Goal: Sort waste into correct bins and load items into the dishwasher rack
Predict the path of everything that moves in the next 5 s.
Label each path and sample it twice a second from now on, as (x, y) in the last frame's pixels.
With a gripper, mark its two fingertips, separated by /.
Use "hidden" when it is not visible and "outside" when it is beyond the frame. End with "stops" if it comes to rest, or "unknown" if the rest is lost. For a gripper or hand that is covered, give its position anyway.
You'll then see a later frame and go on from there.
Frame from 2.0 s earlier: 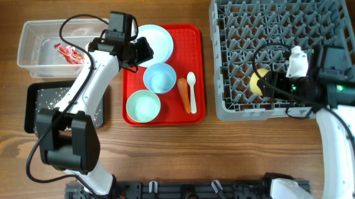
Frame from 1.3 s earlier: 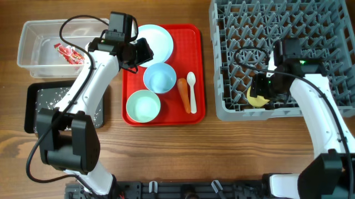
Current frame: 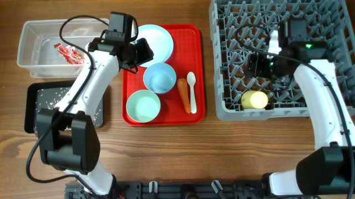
light blue bowl: (160, 78) (160, 78) (160, 78) (160, 78) (158, 78) (157, 78) (165, 67) (179, 49) (193, 31) (208, 21) (223, 17)
robot's left gripper: (143, 57)/(152, 53) (141, 56)/(152, 54) (125, 55)/(137, 51) (100, 61)/(109, 53) (99, 62)/(110, 54) (99, 63)/(110, 54) (99, 63)/(110, 54) (97, 65)/(113, 53) (94, 67)/(116, 50) stops
robot's right gripper: (246, 70)/(270, 75) (210, 57)/(232, 55) (182, 53)/(203, 52) (167, 67)/(181, 69) (170, 73)/(176, 75) (171, 75)/(176, 76) (173, 78)/(175, 78) (173, 78)/(173, 78) (192, 46)/(192, 46) outside outside

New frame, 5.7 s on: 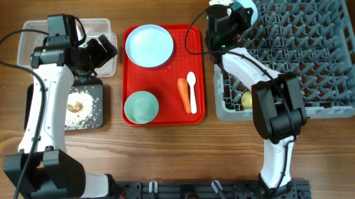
light blue bowl: (245, 12) (239, 22) (234, 32) (231, 34) stops
mint green bowl: (141, 107) (141, 107) (141, 107) (141, 107) (141, 107) (141, 107) (141, 107) (141, 107) (142, 104) (155, 91) (182, 77)
robot's right gripper: (254, 10)/(254, 10) (245, 13)/(248, 11) (227, 19)/(245, 8) (212, 10)/(233, 6) (200, 20)/(222, 15) (163, 44)/(190, 37) (155, 86)/(174, 90) (155, 98)/(161, 99) (159, 101)/(159, 101) (164, 96)/(164, 96) (230, 48)/(230, 48)

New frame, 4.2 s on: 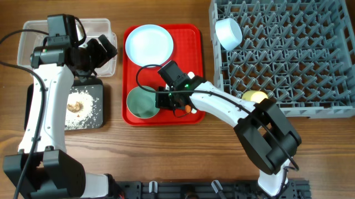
mint green bowl: (143, 102) (163, 84) (196, 72) (229, 60) (250, 54) (253, 55) (251, 54) (242, 62) (234, 74) stops
robot's right gripper: (159, 101)/(160, 101) (182, 81)/(182, 81) (258, 43)/(258, 43) (262, 45)/(262, 45) (258, 51)/(258, 51) (262, 49)/(262, 49) (255, 51)/(255, 51) (240, 61)/(252, 54) (218, 60)/(240, 46) (181, 59)/(205, 42) (155, 78)/(175, 61)

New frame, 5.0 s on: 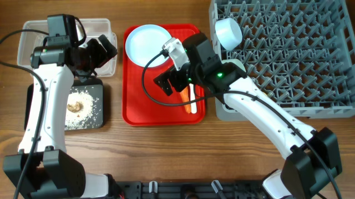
light blue plate: (149, 46) (149, 46) (149, 46) (149, 46) (149, 46) (150, 49) (157, 53) (186, 25) (271, 7) hidden (268, 23)
robot's right gripper: (155, 78)/(175, 61) (166, 45)/(193, 45) (160, 39)/(184, 42) (166, 41)/(183, 46) (172, 47)/(179, 49) (175, 49)/(175, 49) (183, 48)/(183, 48) (224, 15)/(224, 15) (300, 10)/(301, 10) (315, 8)/(315, 8) (300, 5)/(300, 5)

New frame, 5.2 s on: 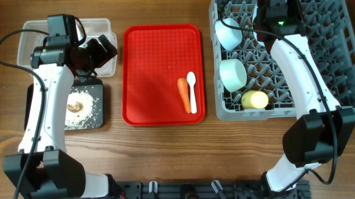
light blue plate: (268, 23) (265, 27) (263, 33) stops
orange carrot: (184, 95) (184, 95) (184, 95) (184, 95) (184, 95) (184, 95) (184, 95) (184, 95) (184, 95) (175, 98) (169, 98)
robot's left gripper: (94, 67)/(116, 50) (94, 67)/(116, 50) (94, 67)/(116, 50) (94, 67)/(116, 50) (94, 67)/(116, 50) (96, 69)/(117, 52) (154, 73)/(178, 70) (168, 86)/(191, 88) (169, 88)/(188, 94) (168, 96)/(179, 100) (168, 101)/(173, 102)
robot's right gripper: (296, 4)/(297, 4) (290, 10)/(291, 9) (266, 17)/(293, 5) (244, 18)/(276, 7) (205, 38)/(236, 31) (244, 32)/(276, 36) (264, 31)/(297, 38) (263, 34)/(296, 41) stops

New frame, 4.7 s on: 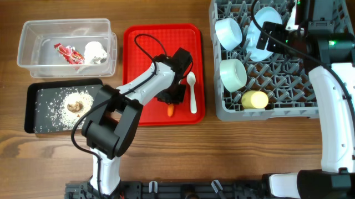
orange carrot: (171, 99) (167, 97) (140, 78) (75, 87) (59, 101) (67, 113) (69, 116) stops
robot's left gripper: (168, 101)/(175, 102) (164, 99)/(169, 99) (138, 80)/(143, 80) (67, 81)/(71, 77) (60, 107)/(61, 102) (67, 119)/(69, 106) (57, 102)/(61, 85) (77, 76)/(98, 58) (91, 77)/(113, 62) (106, 71)/(129, 58) (106, 68)/(129, 55)
robot's right gripper: (263, 35)/(296, 42) (263, 36)/(296, 43) (263, 36)/(296, 43) (264, 36)/(297, 43) (264, 35)/(297, 43) (264, 35)/(297, 43) (257, 30)/(291, 33) (202, 38)/(231, 29) (175, 70)/(196, 66) (185, 77)/(199, 75) (186, 86)/(199, 84)

